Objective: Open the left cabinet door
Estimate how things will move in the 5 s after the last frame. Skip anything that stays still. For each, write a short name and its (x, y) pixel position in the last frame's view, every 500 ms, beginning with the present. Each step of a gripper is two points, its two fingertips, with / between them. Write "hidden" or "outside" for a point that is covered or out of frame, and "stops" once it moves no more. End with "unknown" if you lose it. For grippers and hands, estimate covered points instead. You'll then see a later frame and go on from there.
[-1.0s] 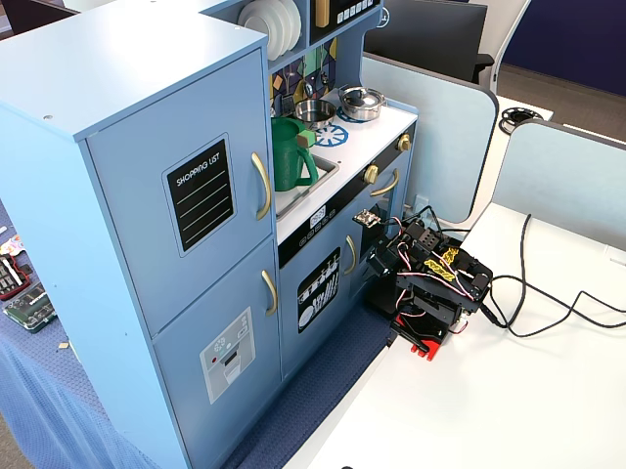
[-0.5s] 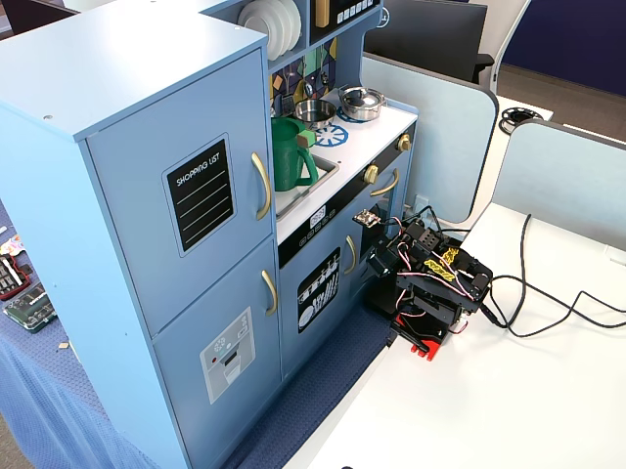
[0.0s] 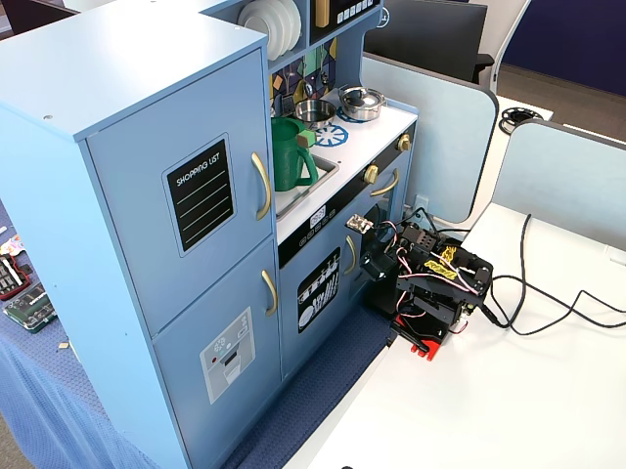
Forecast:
blue cabinet door with shopping list: (197, 191) (197, 191) (197, 191) (203, 195) (216, 204) (219, 207) (219, 207) (225, 215) (231, 227) stops
black robot gripper: (355, 281)/(352, 274) (319, 251)/(317, 238) (282, 221)/(283, 203) (271, 223)/(269, 202) (293, 246)/(287, 222) (317, 247)/(313, 223) (311, 236)/(310, 215) (301, 255)/(296, 233) (320, 279)/(311, 258) (324, 262)/(319, 248) (359, 280)/(355, 274)

